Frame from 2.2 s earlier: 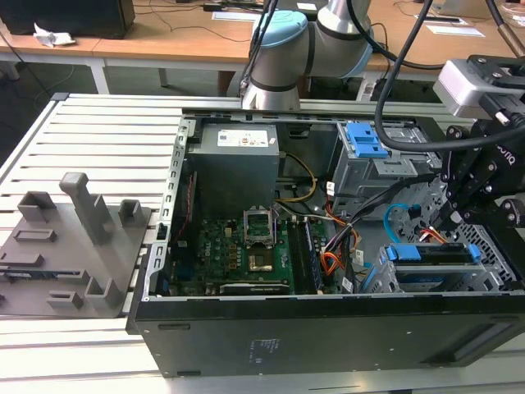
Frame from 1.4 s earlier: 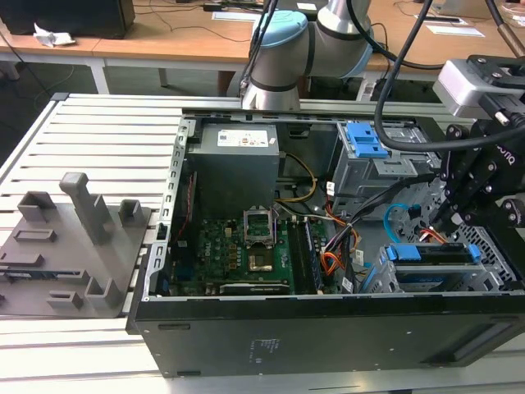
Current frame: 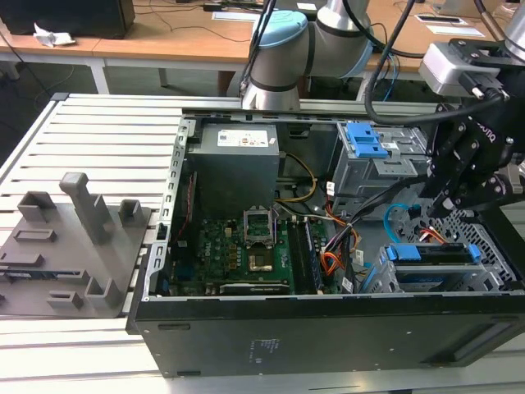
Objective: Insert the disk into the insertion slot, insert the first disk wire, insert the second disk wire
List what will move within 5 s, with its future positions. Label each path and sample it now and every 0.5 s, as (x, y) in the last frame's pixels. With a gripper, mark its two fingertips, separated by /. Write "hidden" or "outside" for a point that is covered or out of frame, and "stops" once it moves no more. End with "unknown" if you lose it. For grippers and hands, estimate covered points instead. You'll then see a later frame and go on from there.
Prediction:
blue SATA cable: (399, 218) (399, 218) (399, 218) (399, 218) (399, 218) (399, 218) (398, 218) (399, 223) (400, 227) (402, 231) (404, 230)
gripper: (426, 194)/(434, 211) (424, 194)/(435, 212) (417, 195)/(429, 212) (407, 199)/(418, 216) (405, 203)/(417, 220) (405, 204)/(417, 221) (409, 211)/(412, 215) (412, 216)/(415, 221) (418, 229)/(421, 233) (420, 233)/(423, 238) (420, 232)/(423, 237)

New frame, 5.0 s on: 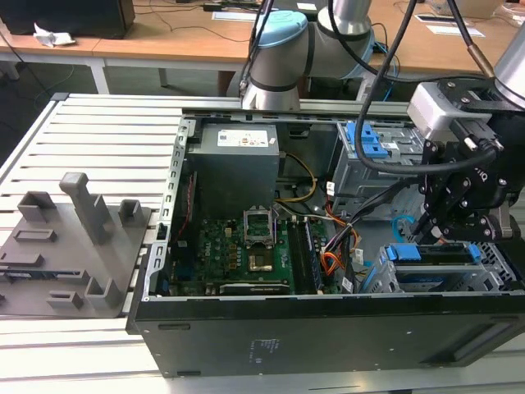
gripper: (420, 232)/(423, 237) (421, 232)/(423, 237) (425, 232)/(427, 237) (427, 233)/(430, 238) (429, 235)/(431, 240) (431, 237)/(433, 242) (432, 238)/(435, 243) (433, 238)/(435, 242) (432, 239)/(435, 244) (432, 241)/(434, 246) (430, 238)/(435, 248)

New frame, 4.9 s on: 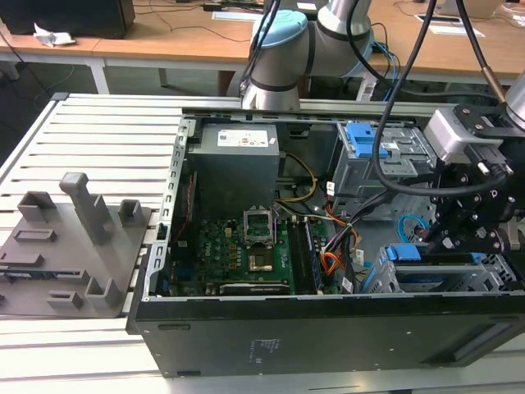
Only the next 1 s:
gripper: (431, 241)/(434, 246) (437, 229)/(442, 240) (451, 219)/(451, 219)

